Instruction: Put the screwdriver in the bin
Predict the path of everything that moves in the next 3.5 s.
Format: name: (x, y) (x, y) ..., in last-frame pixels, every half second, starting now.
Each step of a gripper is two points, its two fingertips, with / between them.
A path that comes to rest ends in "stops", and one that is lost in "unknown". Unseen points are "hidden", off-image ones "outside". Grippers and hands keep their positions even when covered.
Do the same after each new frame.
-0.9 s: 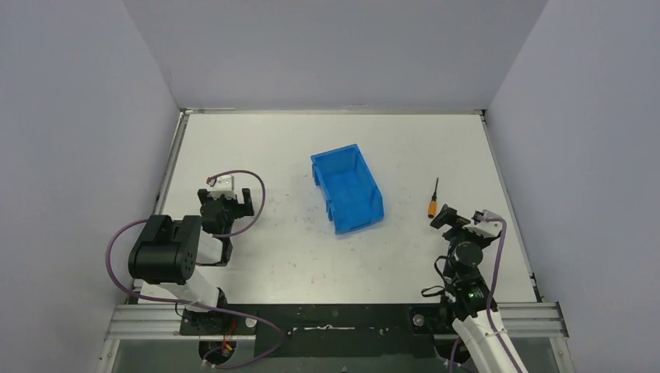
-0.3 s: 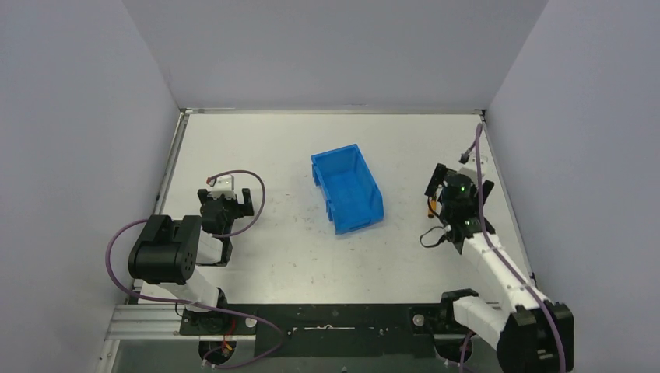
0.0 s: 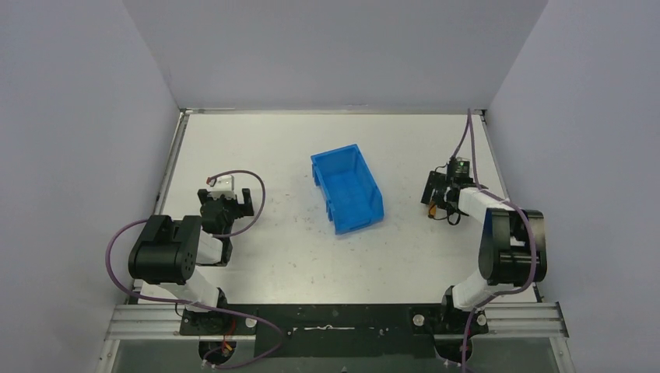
orange-handled screwdriver: (433, 199) (434, 202) (383, 177) (348, 181) (350, 196) stops
right gripper: (425, 201)/(450, 205) (429, 203)/(441, 205) (384, 185)/(392, 184) (349, 189)/(357, 186) (349, 202)/(359, 198) (343, 193)/(366, 187) (382, 151)/(433, 148) (428, 167)/(481, 177)

